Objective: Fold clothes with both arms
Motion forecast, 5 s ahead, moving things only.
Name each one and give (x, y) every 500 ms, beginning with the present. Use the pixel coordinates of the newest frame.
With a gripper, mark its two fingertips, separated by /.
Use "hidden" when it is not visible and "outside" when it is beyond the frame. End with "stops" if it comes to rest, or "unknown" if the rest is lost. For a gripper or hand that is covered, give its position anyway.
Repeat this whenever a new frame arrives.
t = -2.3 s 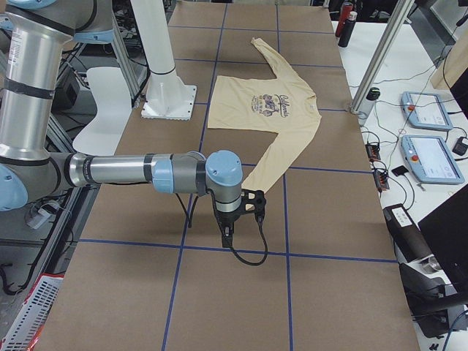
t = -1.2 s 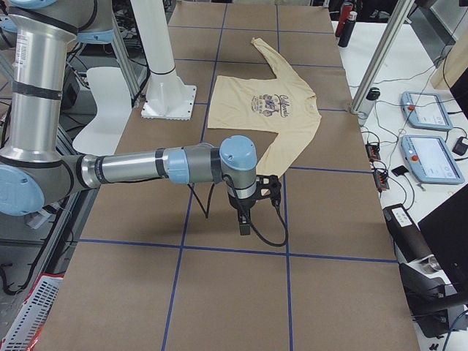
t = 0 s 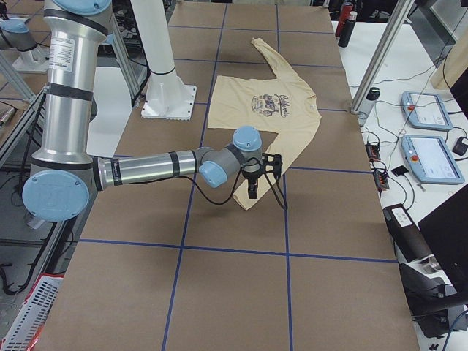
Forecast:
robot's right gripper: (255, 177)/(254, 197) (255, 188)/(254, 206) (255, 194)/(253, 210) (252, 199)/(250, 213) (249, 201)/(248, 213) (249, 200)/(247, 210) (248, 202)/(248, 202) (253, 183)/(253, 183) (272, 151)/(272, 151) (286, 110)/(286, 110) (294, 85)/(294, 86)

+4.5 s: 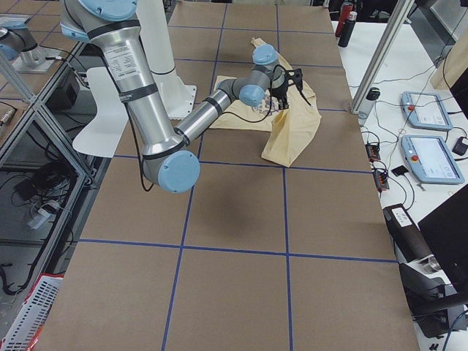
robot's left gripper: outside outside outside outside outside outside outside (280, 2)/(273, 7) (273, 11)/(268, 17) (266, 20)/(260, 26) (261, 29)/(255, 35)
robot's right gripper: (286, 111)/(286, 111) (294, 86)/(294, 86) (295, 65)/(295, 65) (292, 55)/(292, 56) (288, 57)/(288, 57) (288, 51)/(288, 58) (290, 50)/(289, 61) (287, 70)/(286, 81) (286, 99)/(289, 112) (283, 126)/(289, 141) (280, 141)/(287, 158)

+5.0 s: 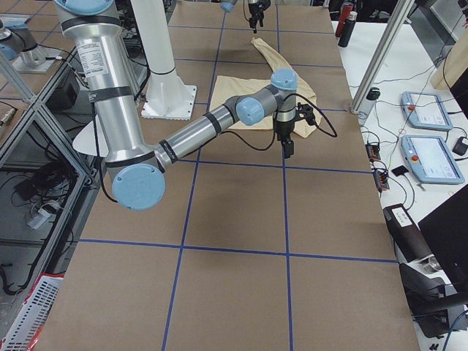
robot's left gripper: (261, 29)/(255, 35) (259, 33)/(253, 39) (258, 37)/(253, 42) (256, 39)/(254, 42) (256, 39)/(254, 42) (255, 40)/(252, 42) (254, 41)/(253, 42) (255, 41)/(255, 41) (265, 38)/(265, 38) (283, 37)/(283, 37) (293, 38)/(293, 38)
robot's right gripper: (280, 142)/(287, 158) (280, 142)/(287, 158) (280, 142)/(287, 159) (280, 142)/(286, 159) (280, 142)/(286, 158) (280, 142)/(287, 158) (280, 142)/(287, 158) (280, 141)/(287, 158) (280, 148)/(287, 166) (274, 167)/(282, 188) (272, 173)/(279, 194)

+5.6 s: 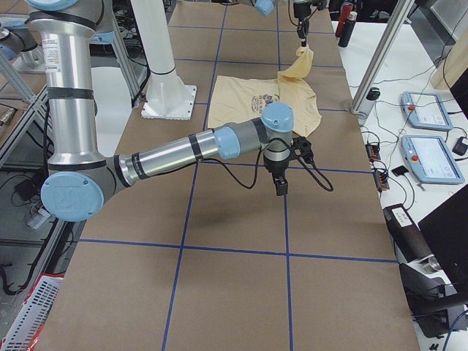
robot's left gripper: (304, 46)/(304, 46) (297, 78)/(297, 78) (290, 103)/(290, 104) (289, 105)/(293, 109) (286, 101)/(289, 109) (277, 88)/(276, 96) (263, 65)/(259, 72) (252, 51)/(247, 57) (242, 53)/(238, 58) (230, 65)/(228, 71) (226, 72)/(224, 77)
robot's right gripper: (272, 173)/(279, 194) (271, 173)/(279, 194) (271, 173)/(279, 194) (272, 173)/(279, 194) (273, 172)/(280, 193) (272, 159)/(276, 180) (259, 136)/(259, 154) (236, 123)/(234, 138) (223, 120)/(219, 134) stops

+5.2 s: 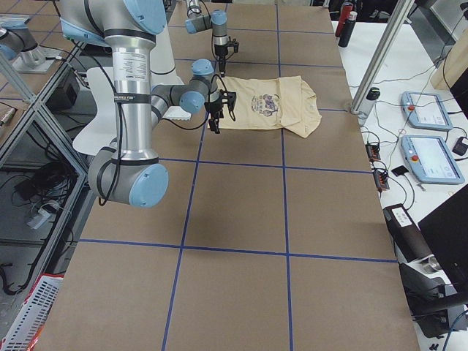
robot's right gripper: (222, 119)/(218, 133) (222, 119)/(218, 133) (222, 119)/(218, 133) (221, 119)/(218, 133) (221, 119)/(217, 133) (220, 119)/(216, 133) (220, 115)/(216, 129) (215, 118)/(212, 129) (212, 123)/(210, 129) stops

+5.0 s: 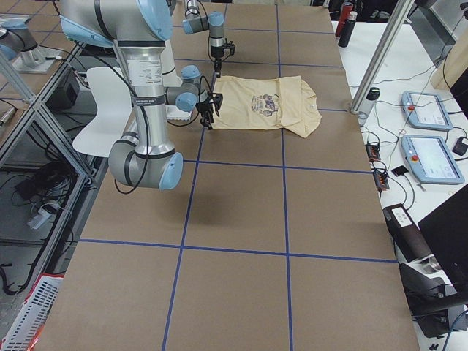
beige long-sleeve shirt: (265, 105) (265, 105) (265, 104) (262, 102) (259, 99) (247, 97) (251, 99) (258, 102) (261, 104) (264, 105) (266, 106)
robot's left gripper: (219, 79)/(219, 79) (219, 79)/(219, 79) (219, 78)/(219, 78) (216, 74)/(216, 74) (205, 58)/(205, 58) (202, 52)/(202, 52) (220, 62)/(220, 62) (245, 54)/(245, 54) (263, 55)/(263, 55) (274, 67)/(274, 67) (277, 74)/(277, 74)
robot's right gripper: (213, 123)/(211, 129) (212, 125)/(211, 128) (212, 125)/(212, 125) (214, 116)/(214, 116) (200, 102)/(200, 102) (198, 104)/(198, 104) (222, 109)/(222, 109) (244, 103)/(244, 103) (266, 104)/(266, 104) (282, 115)/(282, 115) (285, 122)/(285, 122)

